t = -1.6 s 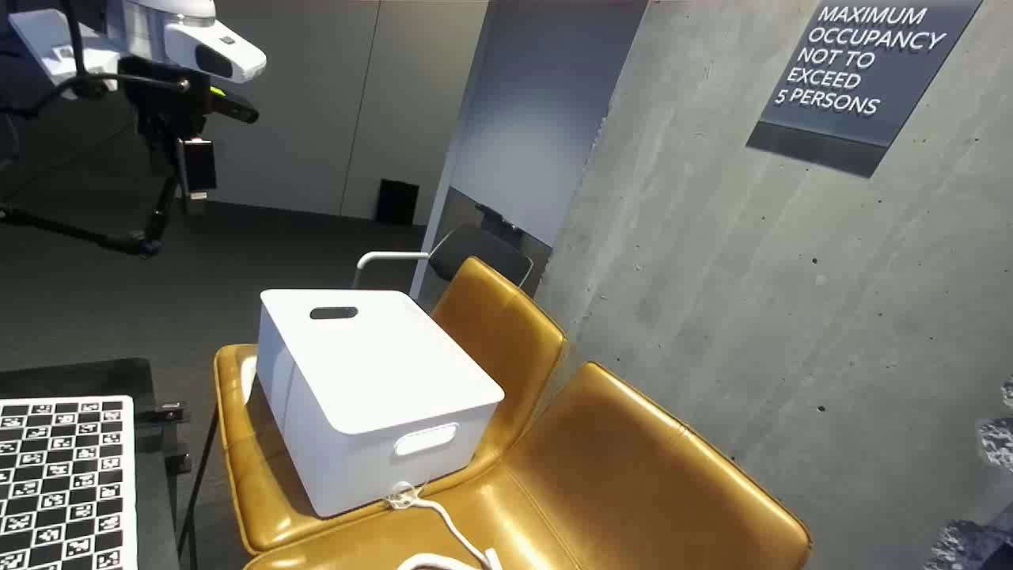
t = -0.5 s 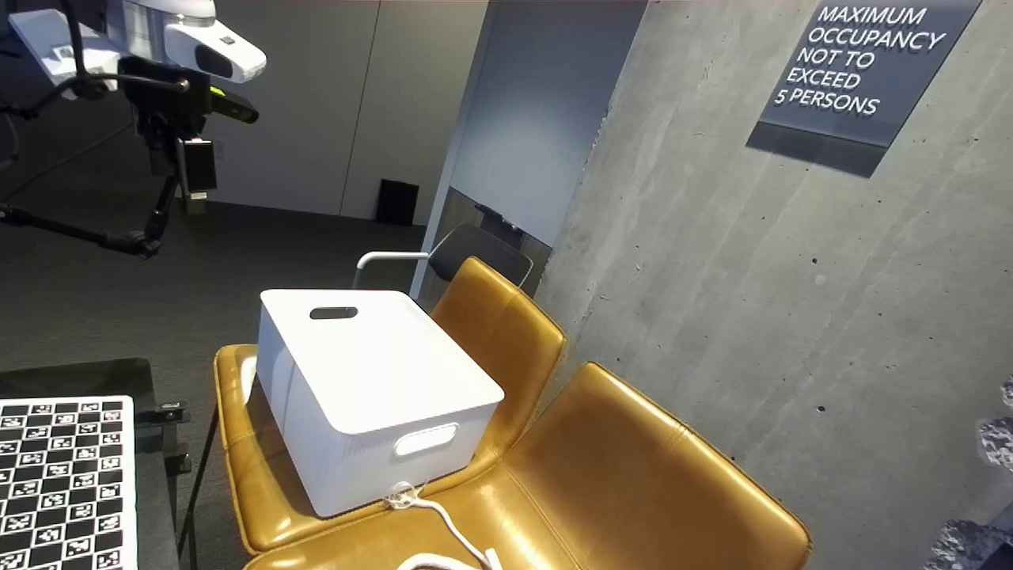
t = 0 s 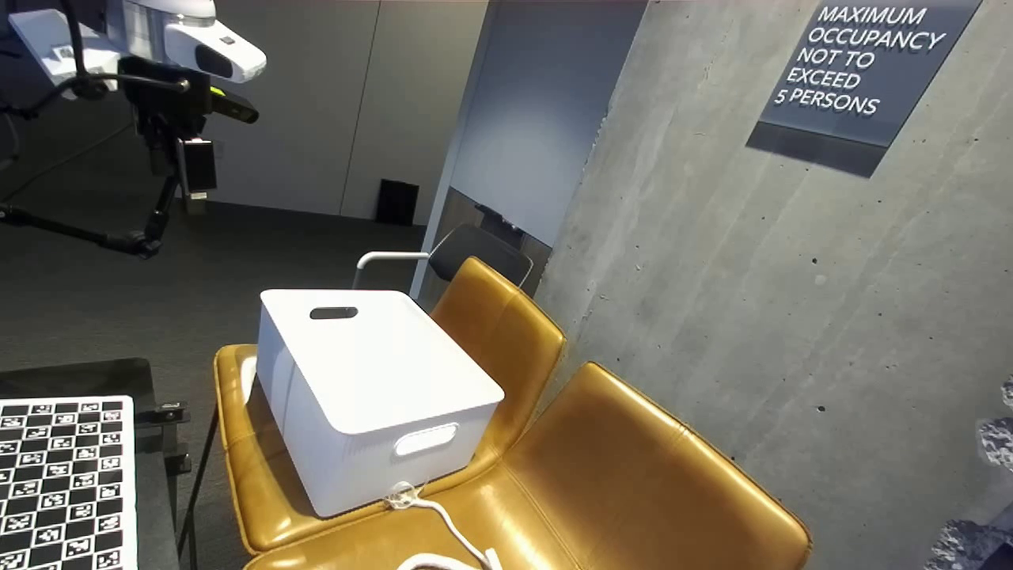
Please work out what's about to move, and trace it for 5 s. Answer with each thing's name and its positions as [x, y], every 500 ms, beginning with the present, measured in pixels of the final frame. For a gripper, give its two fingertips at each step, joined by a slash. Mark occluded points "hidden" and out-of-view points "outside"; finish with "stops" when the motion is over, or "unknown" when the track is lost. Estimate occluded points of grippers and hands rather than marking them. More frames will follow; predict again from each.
gripper: [194, 211]/[164, 177] [194, 211]/[164, 177] [194, 211]/[164, 177] [216, 229]/[187, 194] [287, 298]/[259, 261] [355, 395]/[327, 340] [436, 498]/[403, 429] [448, 540]/[418, 474] [430, 555]/[406, 493] [430, 547]/[406, 490] [428, 561]/[404, 503]

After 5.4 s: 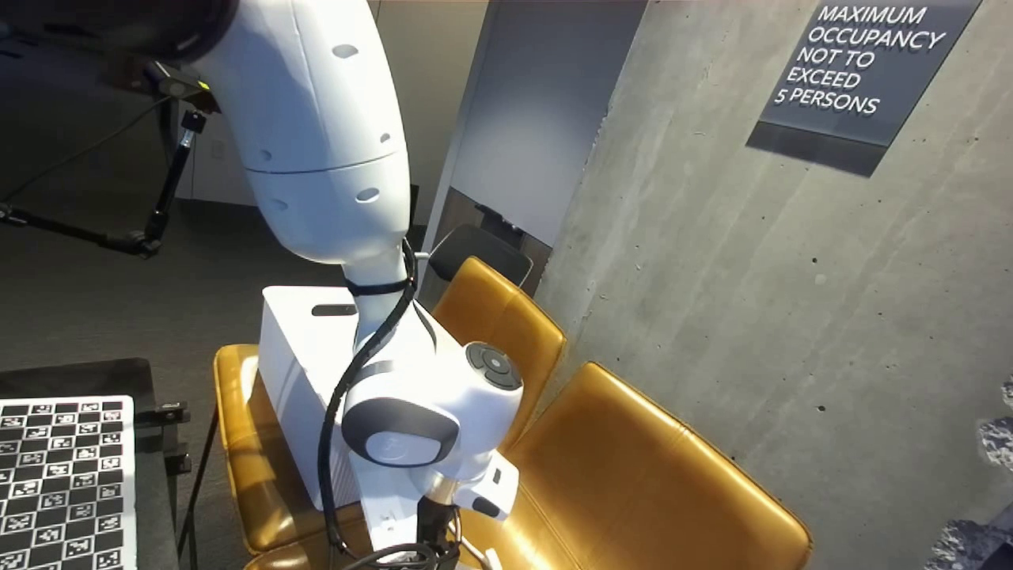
thick white rope: [451, 565] [451, 565] [457, 565] [466, 544] [486, 439] [506, 333] [489, 251] [413, 253] [351, 341] [347, 380] [347, 380]
gripper: outside/[398, 521] [416, 563]/[404, 529] outside/[417, 565] [434, 557]/[432, 552] [497, 430]/[494, 426] [543, 268]/[539, 265] [510, 129]/[506, 127] [437, 179]/[433, 176] [397, 217]/[381, 202] [399, 256]/[364, 223] [427, 333]/[388, 290]

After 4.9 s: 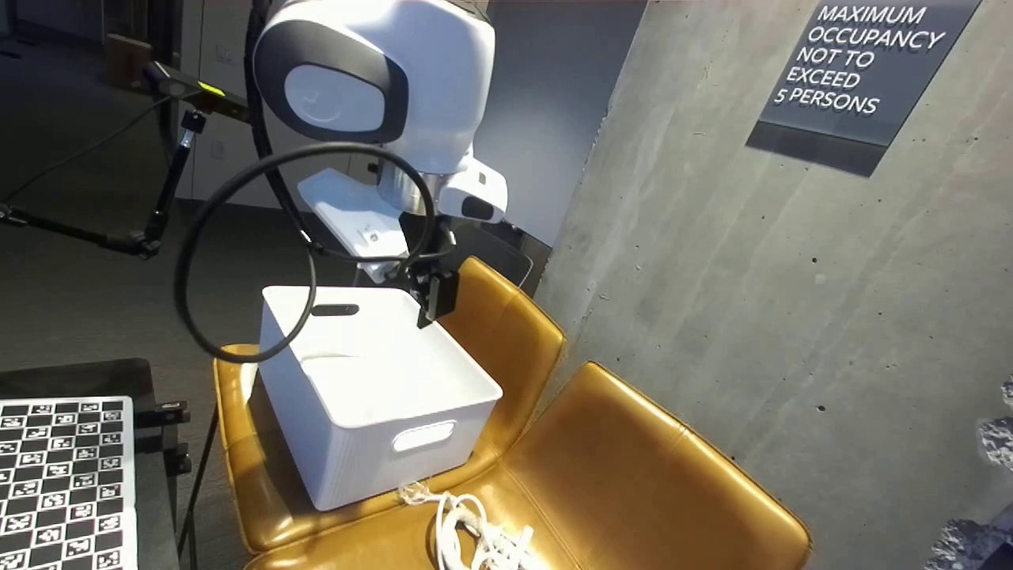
gripper: [422, 323]/[383, 281] [463, 424]/[421, 370] [488, 530]/[448, 464] outside/[480, 532] outside/[528, 564] outside outside outside outside outside outside

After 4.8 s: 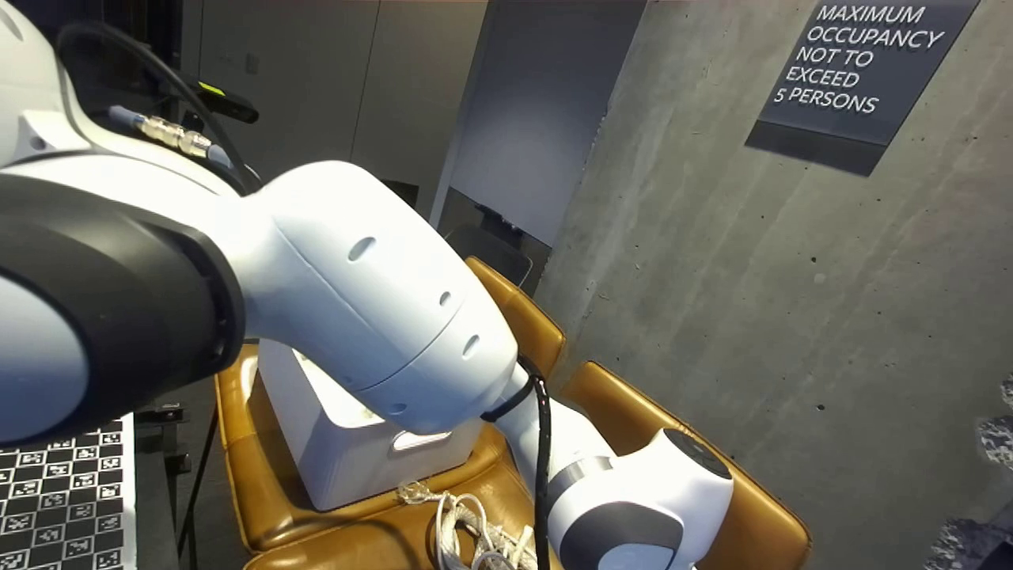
braided white rope: [491, 551] [491, 551] [494, 551] [501, 549] [520, 527] [535, 502] [535, 494] [535, 487] [536, 470] [539, 426] [518, 319]
thin white cord: [470, 535] [470, 535] [477, 536] [485, 535] [496, 524] [504, 515] [502, 516] [499, 517] [495, 519] [486, 525] [481, 527]
gripper: outside outside outside outside [584, 500]/[578, 497] [599, 431]/[593, 428] [574, 412]/[569, 407] [560, 422]/[555, 416] [591, 350]/[585, 345] [579, 331]/[573, 326] [594, 168]/[588, 165]

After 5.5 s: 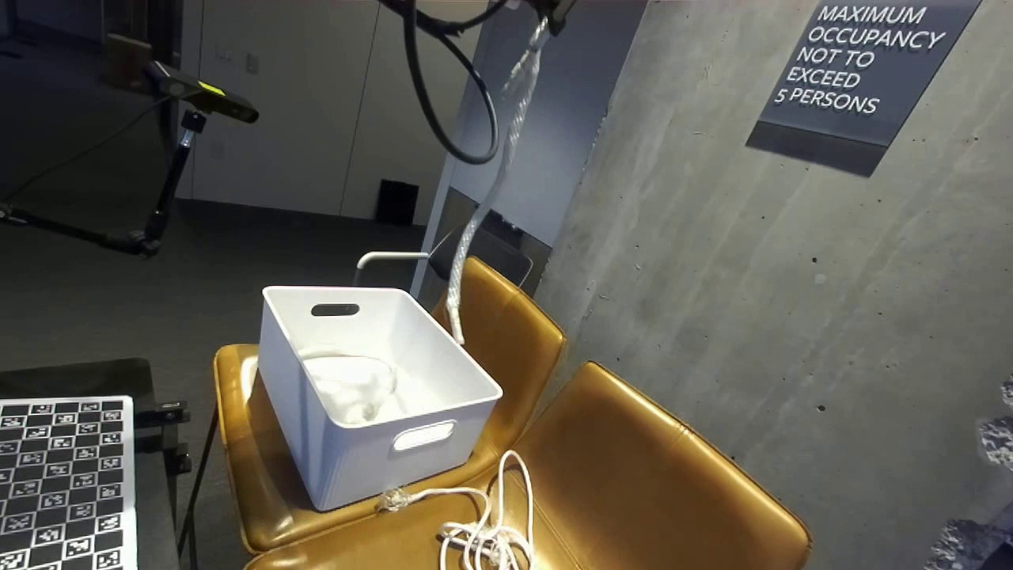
braided white rope: [488, 190] [438, 245] [411, 308] [384, 372] [370, 407] stops
gripper: [559, 31]/[553, 28] [491, 145]/[486, 141] [445, 188]/[441, 184] [463, 220]/[439, 195] [526, 353]/[482, 303] [532, 516]/[490, 447] [508, 563]/[479, 495] outside/[461, 548] outside outside outside

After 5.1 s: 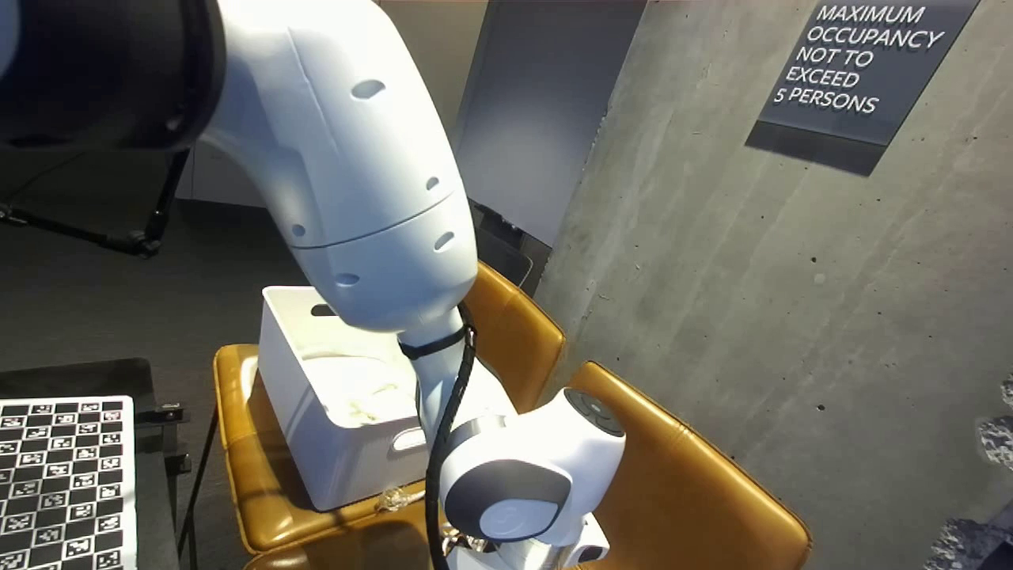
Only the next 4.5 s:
gripper: outside outside outside outside [471, 525]/[471, 525] [475, 396]/[475, 396] [471, 392]/[457, 388] [483, 505]/[435, 478] [489, 548]/[438, 504] outside/[424, 529]

